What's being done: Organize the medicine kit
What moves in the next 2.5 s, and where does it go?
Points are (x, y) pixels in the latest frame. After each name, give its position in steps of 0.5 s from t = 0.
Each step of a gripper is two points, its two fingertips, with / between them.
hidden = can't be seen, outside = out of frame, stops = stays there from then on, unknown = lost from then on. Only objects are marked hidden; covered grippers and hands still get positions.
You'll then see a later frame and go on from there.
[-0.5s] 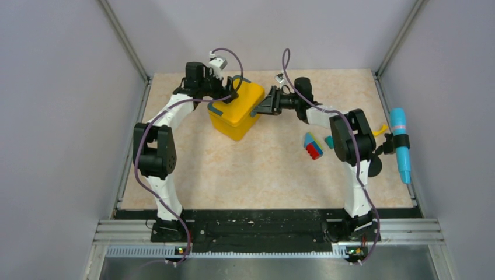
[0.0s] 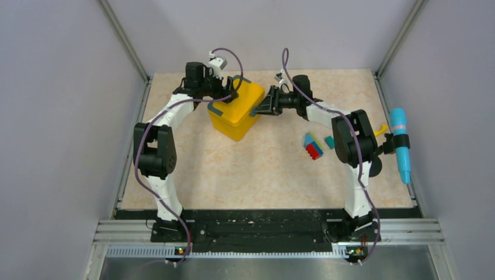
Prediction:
robot's left gripper: (225, 90)/(238, 96) (225, 89)/(238, 96) (225, 88)/(238, 94) (225, 87)/(239, 93) (215, 77)/(231, 84) (187, 75)/(208, 82)
robot's right gripper: (253, 110)/(256, 112) (252, 111)/(255, 113) (251, 112)/(253, 114) (251, 118)/(255, 119) (280, 93)/(297, 90) (300, 76)/(322, 74)

